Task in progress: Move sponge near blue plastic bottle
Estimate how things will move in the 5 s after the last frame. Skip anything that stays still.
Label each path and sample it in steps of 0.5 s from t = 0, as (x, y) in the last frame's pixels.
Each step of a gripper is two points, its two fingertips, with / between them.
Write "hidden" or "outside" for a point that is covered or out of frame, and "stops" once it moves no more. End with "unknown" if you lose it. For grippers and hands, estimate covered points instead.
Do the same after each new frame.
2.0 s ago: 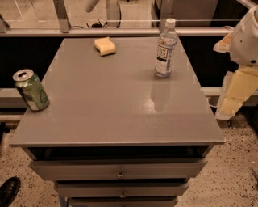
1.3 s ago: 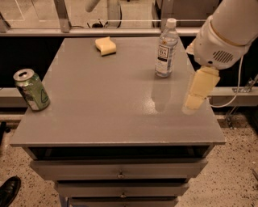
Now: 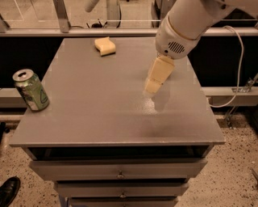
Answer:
yellow sponge: (105, 46) (105, 46) (105, 46) (105, 46) (105, 46) (105, 46) (105, 46) (104, 47) (104, 47) (102, 47) (100, 46)
robot gripper: (148, 95)/(158, 43) (137, 91)/(149, 42) (110, 79)/(124, 38) (101, 67)/(118, 34) (95, 61)/(111, 33) (89, 58)/(105, 34) (89, 58)/(104, 36) (92, 56)/(102, 40) (94, 55)/(100, 44) (93, 54)/(98, 43) (92, 53)/(97, 42)

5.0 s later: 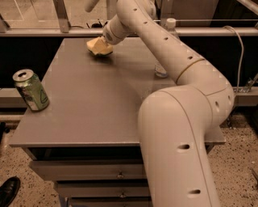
yellow sponge: (100, 46) (98, 44) (100, 45) (107, 50) (118, 59) (129, 67) (139, 74) (149, 81) (158, 87) (169, 83) (173, 80)
robot gripper: (92, 53)/(97, 42) (91, 50)/(96, 39) (94, 52)/(98, 40) (101, 58)/(105, 45) (112, 67)/(115, 53) (123, 76)/(126, 62) (133, 83)/(136, 69) (143, 90)/(145, 75) (152, 96)/(154, 81) (162, 92)/(163, 77) (166, 88)/(167, 74)

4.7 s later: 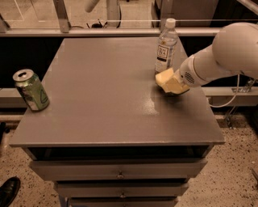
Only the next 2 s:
robot gripper: (166, 90)/(166, 76) (167, 87)/(167, 73) (166, 87)/(168, 69) (165, 90)/(169, 65) (164, 93)/(170, 61)

